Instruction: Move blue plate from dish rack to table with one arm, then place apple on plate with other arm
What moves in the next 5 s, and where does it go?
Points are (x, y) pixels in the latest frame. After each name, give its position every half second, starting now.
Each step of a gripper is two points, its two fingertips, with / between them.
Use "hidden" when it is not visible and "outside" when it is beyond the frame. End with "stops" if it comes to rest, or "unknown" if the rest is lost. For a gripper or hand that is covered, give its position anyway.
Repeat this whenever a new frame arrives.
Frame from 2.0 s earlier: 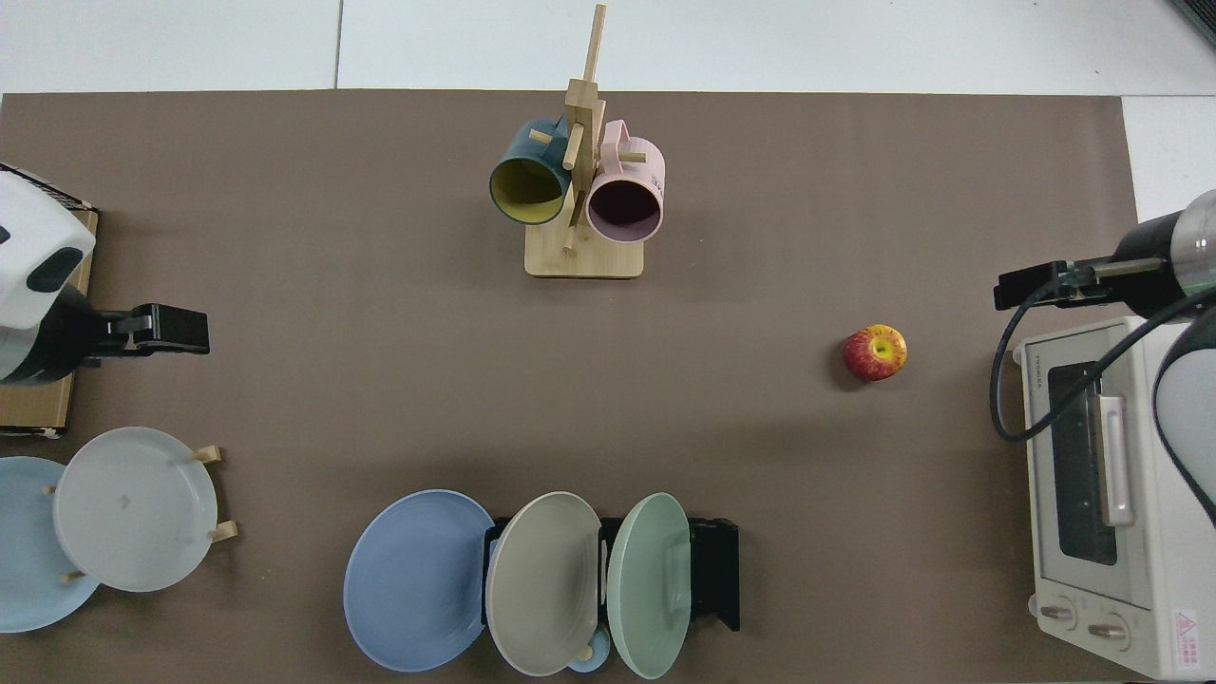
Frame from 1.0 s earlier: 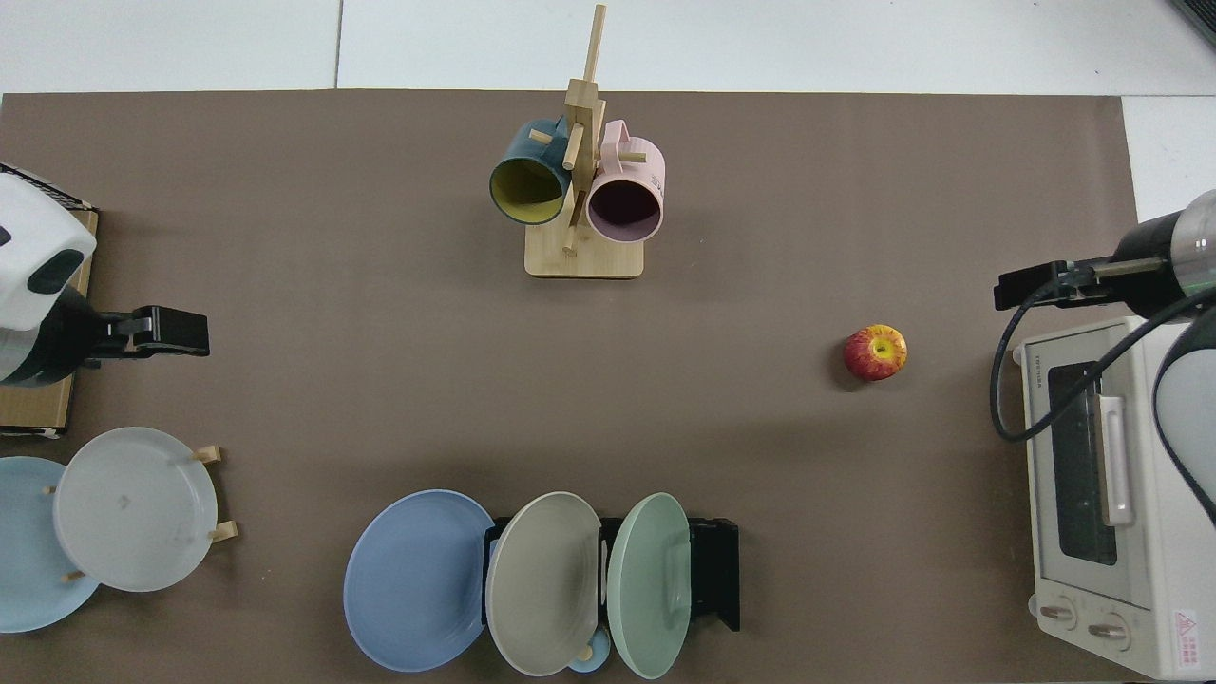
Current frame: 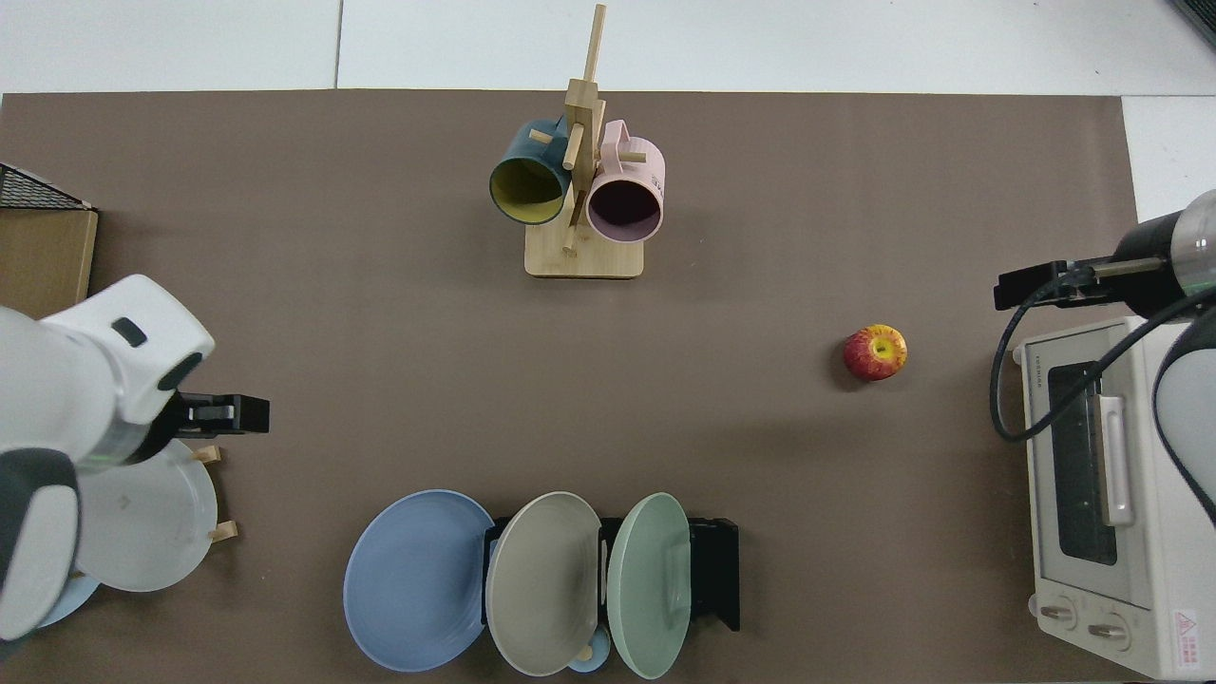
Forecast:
blue plate: (418, 579) (418, 579) (418, 579) (418, 579) (422, 579) (401, 576) (375, 494) (450, 395) (556, 375) (598, 381) (597, 380)
robot's left gripper: (244, 419)/(142, 423) (365, 538)/(274, 554) (387, 558)/(304, 575) (379, 571)/(333, 576) (358, 583)/(351, 583) (349, 605)/(342, 606) (280, 535)/(272, 537) (385, 392)/(379, 395) (516, 403)/(511, 406) (538, 404)/(533, 407) (543, 394)/(498, 416)

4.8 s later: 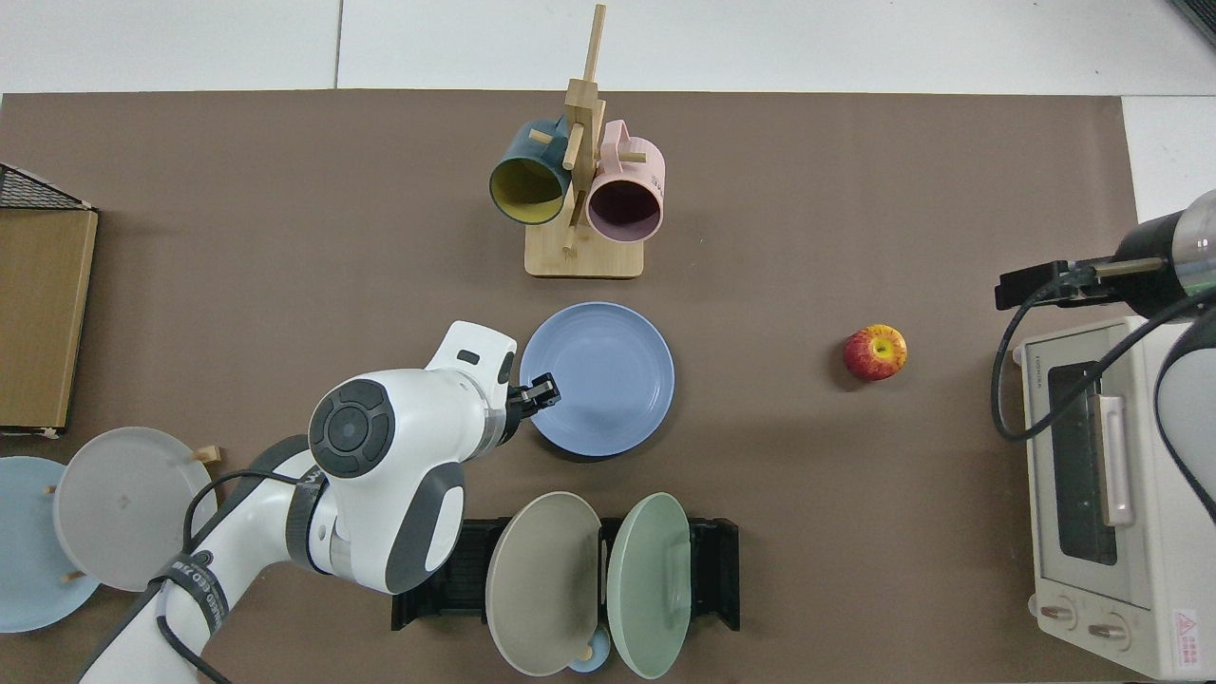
red apple: (876, 352) (876, 352) (876, 352) (876, 352) (876, 352) (876, 352) hidden (887, 329) (905, 319) (741, 363) hidden
robot's left gripper: (546, 397)/(520, 411) (469, 371)/(398, 396) (301, 341)/(209, 363) (158, 337)/(57, 354) (215, 333)/(114, 349) (206, 341)/(104, 356) (207, 349)/(105, 364) stops
robot's right gripper: (1098, 294)/(1003, 299) (1098, 294)/(1003, 299) (1054, 291)/(961, 300) (947, 314)/(870, 322) (920, 323)/(850, 330) (910, 336)/(843, 342) (896, 352)/(837, 357) (898, 344)/(844, 353) (929, 313)/(863, 326) (762, 361)/(698, 371) (656, 386)/(596, 390)

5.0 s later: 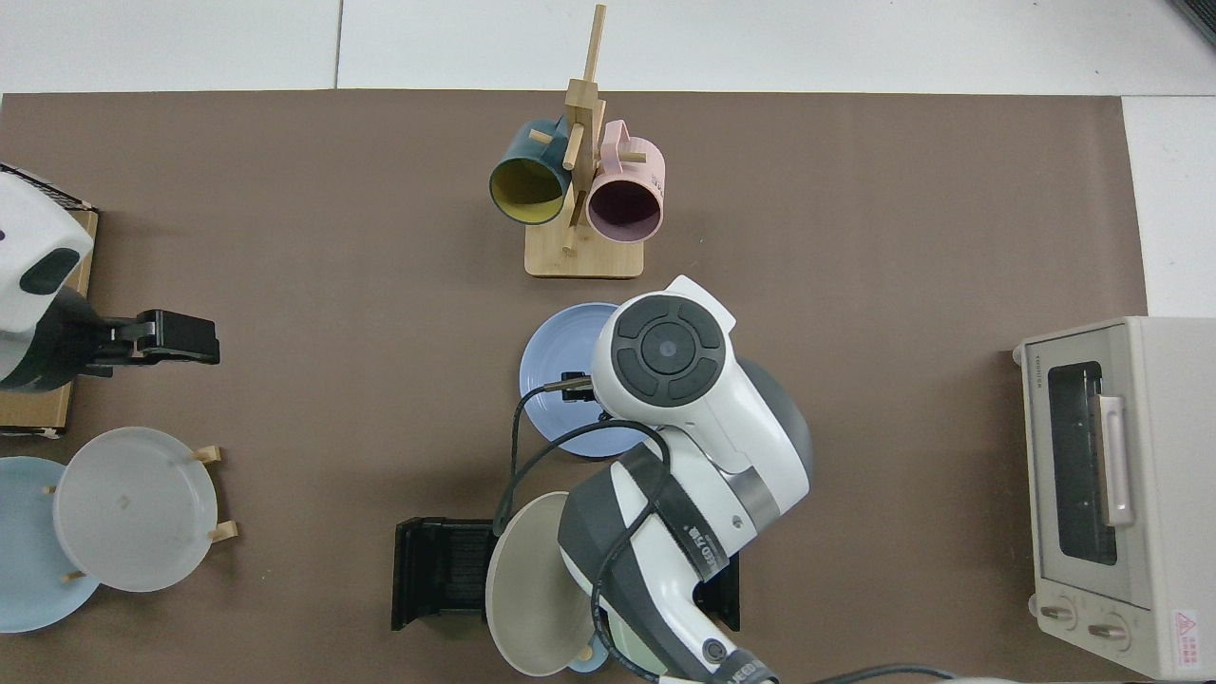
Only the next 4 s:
robot's right gripper: (659, 385)/(599, 390) (633, 390)/(578, 390) (628, 385)/(572, 382) (638, 372)/(570, 368) (713, 337)/(634, 335) (895, 266)/(812, 275) (1042, 255)/(958, 264) (1115, 301)/(1020, 308) (1108, 318)/(1011, 312)

